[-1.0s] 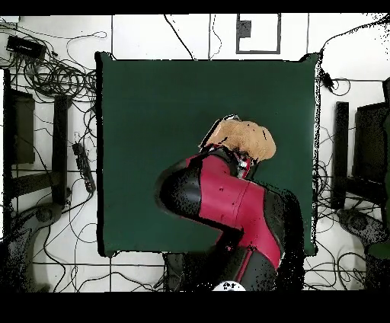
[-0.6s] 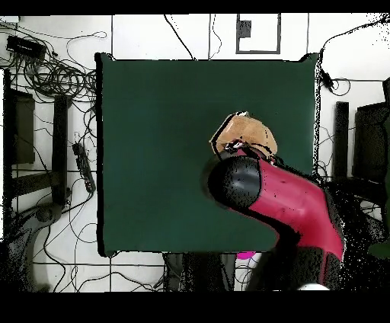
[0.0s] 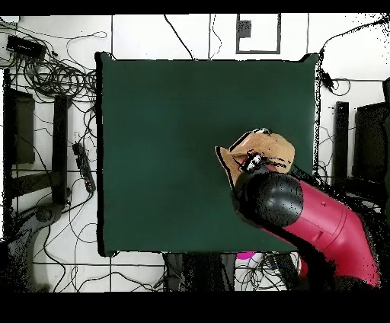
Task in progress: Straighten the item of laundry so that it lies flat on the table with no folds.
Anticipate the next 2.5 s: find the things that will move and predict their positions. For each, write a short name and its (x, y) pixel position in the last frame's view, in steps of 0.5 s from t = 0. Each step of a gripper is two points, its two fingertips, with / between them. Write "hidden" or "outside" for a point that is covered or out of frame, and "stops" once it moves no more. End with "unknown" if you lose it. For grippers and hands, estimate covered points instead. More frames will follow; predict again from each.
tan towel: (256, 160) (246, 158) (232, 143) (219, 149) (200, 153) (191, 152)
gripper: (268, 164)/(268, 164) (246, 161)/(246, 161) (229, 138)/(229, 138) (209, 143)/(209, 143) (177, 159)/(177, 159) (180, 150)/(180, 150)

